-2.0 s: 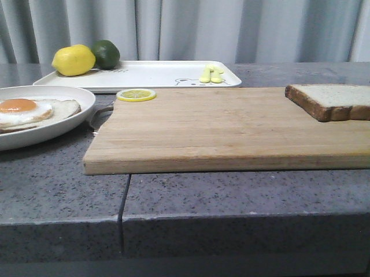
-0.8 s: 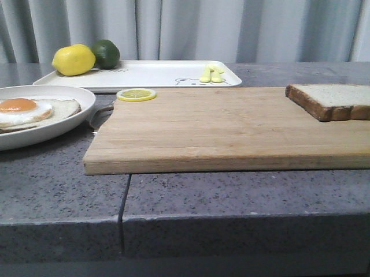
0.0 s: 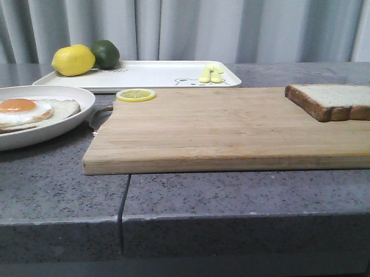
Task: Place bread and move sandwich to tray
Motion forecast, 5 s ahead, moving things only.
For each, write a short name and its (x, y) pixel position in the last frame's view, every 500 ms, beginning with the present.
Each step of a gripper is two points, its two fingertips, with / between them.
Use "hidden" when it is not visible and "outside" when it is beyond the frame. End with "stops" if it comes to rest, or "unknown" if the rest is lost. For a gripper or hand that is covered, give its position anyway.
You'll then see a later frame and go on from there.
white bread slice: (335, 102) (331, 102) (325, 41) (206, 19) (100, 10) (48, 50) (28, 69) (26, 82) (25, 90) (25, 95) (25, 95)
robot's right gripper: outside outside outside outside outside (67, 20)/(75, 29) (70, 51)/(78, 60) (62, 73)/(70, 81) (60, 83)/(67, 91) (55, 76)/(78, 97) (77, 40)/(103, 69)

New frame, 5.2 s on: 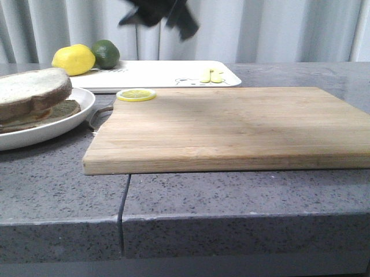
robot's right gripper: outside/(126, 22) outside outside outside stops

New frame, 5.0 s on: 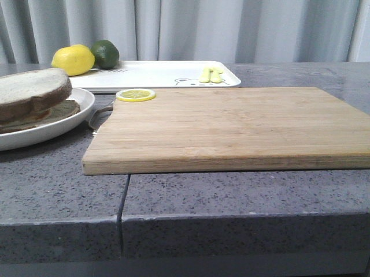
white bread slice: (25, 95) (25, 95) (25, 95) (19, 93) (24, 89) (42, 64) (66, 26) (102, 16) (139, 31) (151, 46) (149, 58)
round white plate: (26, 117) (26, 117) (26, 117) (20, 115) (24, 110) (39, 84) (60, 43) (96, 33) (134, 47) (146, 60) (145, 71)
robot's left gripper: outside outside outside outside outside outside (1, 5)/(2, 4) (73, 16)/(74, 15) (111, 29)/(112, 29) (125, 43)/(125, 43) (125, 53)/(126, 52)

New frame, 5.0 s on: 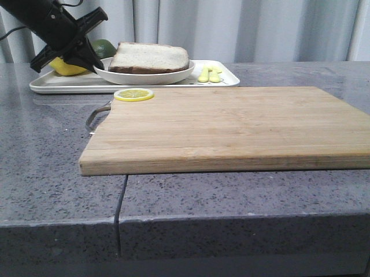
robot's left gripper: (125, 53)/(126, 52) (127, 58)/(127, 58) (126, 58)/(129, 56) (123, 56)/(132, 48) (101, 13)/(112, 7) outside outside outside outside outside outside

